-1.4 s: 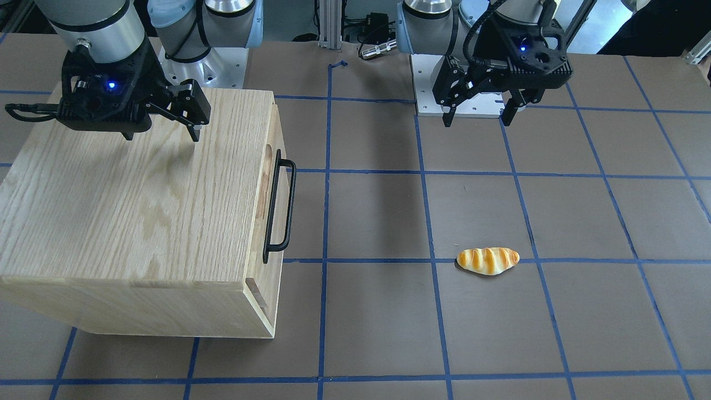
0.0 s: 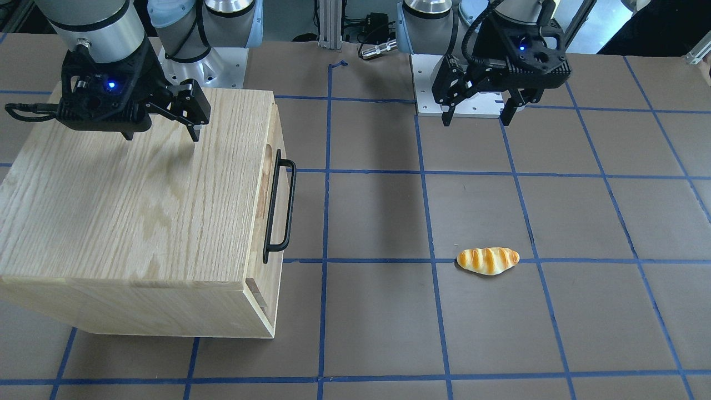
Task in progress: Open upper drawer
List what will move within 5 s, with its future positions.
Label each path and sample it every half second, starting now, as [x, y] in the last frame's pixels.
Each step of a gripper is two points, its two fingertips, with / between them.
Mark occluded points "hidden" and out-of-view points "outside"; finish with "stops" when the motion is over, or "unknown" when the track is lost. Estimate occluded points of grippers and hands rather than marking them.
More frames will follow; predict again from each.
wooden upper drawer with black handle: [209, 209] [209, 209] [209, 209] [209, 209] [209, 209] [242, 209] [278, 209] [314, 209] stops
robot's left gripper: [503, 118]/[448, 121] [500, 123]/[445, 125] [446, 154]/[394, 152] [363, 179]/[313, 169] [332, 197]/[284, 184] [343, 204]/[296, 192] [393, 212]/[347, 204] [453, 208]/[407, 205] [491, 206]/[444, 205] [525, 162]/[473, 166] [527, 127]/[473, 134]

